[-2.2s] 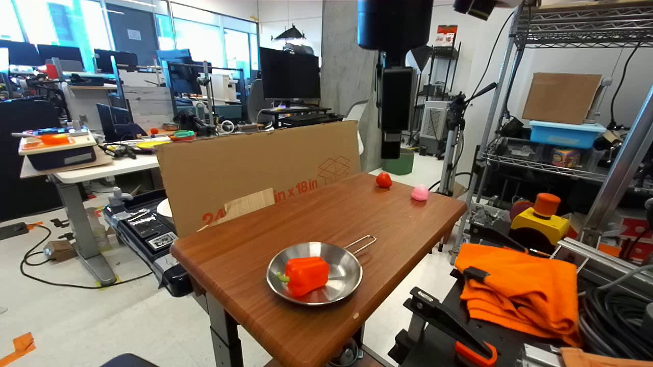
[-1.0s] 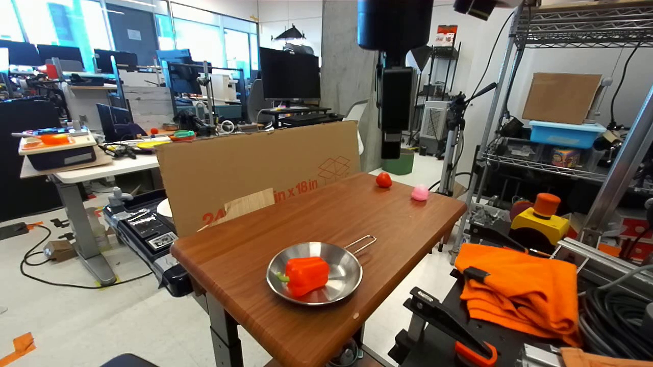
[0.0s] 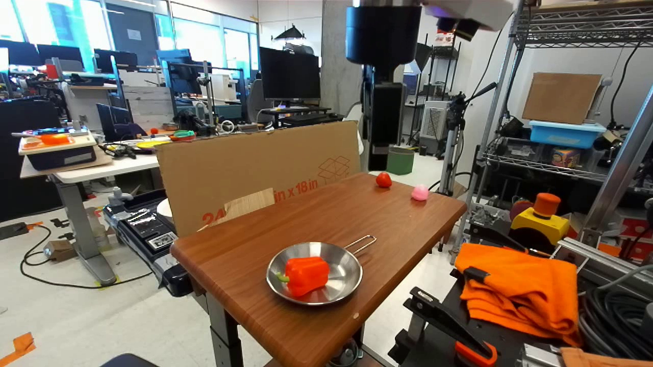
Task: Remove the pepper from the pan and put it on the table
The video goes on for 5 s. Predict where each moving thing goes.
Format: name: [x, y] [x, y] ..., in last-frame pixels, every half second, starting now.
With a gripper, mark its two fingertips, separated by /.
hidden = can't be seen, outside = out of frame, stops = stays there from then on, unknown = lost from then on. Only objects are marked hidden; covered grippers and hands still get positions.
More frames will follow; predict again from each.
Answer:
gripper: [368, 138]/[376, 168] [331, 153]/[338, 183] [321, 166]/[327, 197] [316, 175]/[321, 206] [306, 196]/[314, 230] [297, 210]/[310, 245] [304, 207]/[315, 241] [307, 207]/[318, 241] [311, 207]/[322, 240] [316, 212]/[327, 244] [308, 218]/[321, 251]

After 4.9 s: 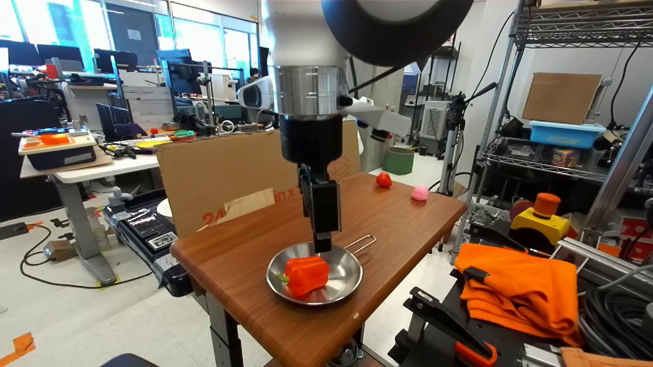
red bell pepper: [305, 275] [305, 275] [305, 275] [305, 275] [305, 275] [305, 275] [305, 275] [305, 275] [305, 276] [304, 273] [297, 256]
gripper: [310, 216]/[322, 248] [305, 224]/[320, 257] [306, 226]/[322, 260] [307, 227]/[324, 261] [306, 234]/[325, 267] [298, 240]/[320, 272] [293, 242]/[317, 275] [297, 252]/[316, 278] [300, 259]/[312, 274] [300, 258]/[311, 274] [293, 242]/[303, 257]

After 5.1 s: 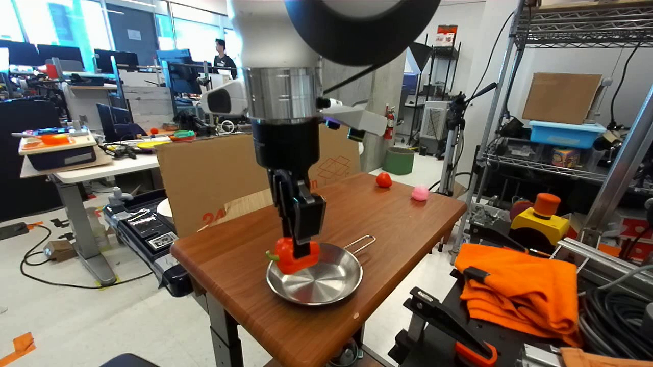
red bell pepper: [296, 254] [305, 224] [323, 207] [337, 201] [353, 198] [369, 196] [374, 200] [378, 205] [384, 212] [386, 216] [379, 216]
gripper: [291, 237]/[301, 252] [302, 207]/[307, 220] [323, 193]/[325, 205] [339, 188]/[338, 198] [360, 184]/[355, 193] [374, 185]/[366, 193] [377, 186]/[369, 194] [383, 195]/[375, 203] [388, 202]/[379, 209] stops

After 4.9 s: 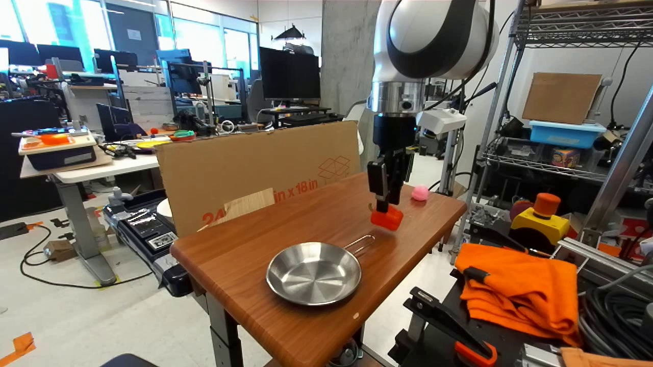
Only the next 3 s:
red bell pepper: [386, 217] [361, 213] stops
gripper: [392, 203]/[382, 211] [396, 195]/[378, 209] [391, 193]/[375, 207] [379, 184]/[366, 200] stops

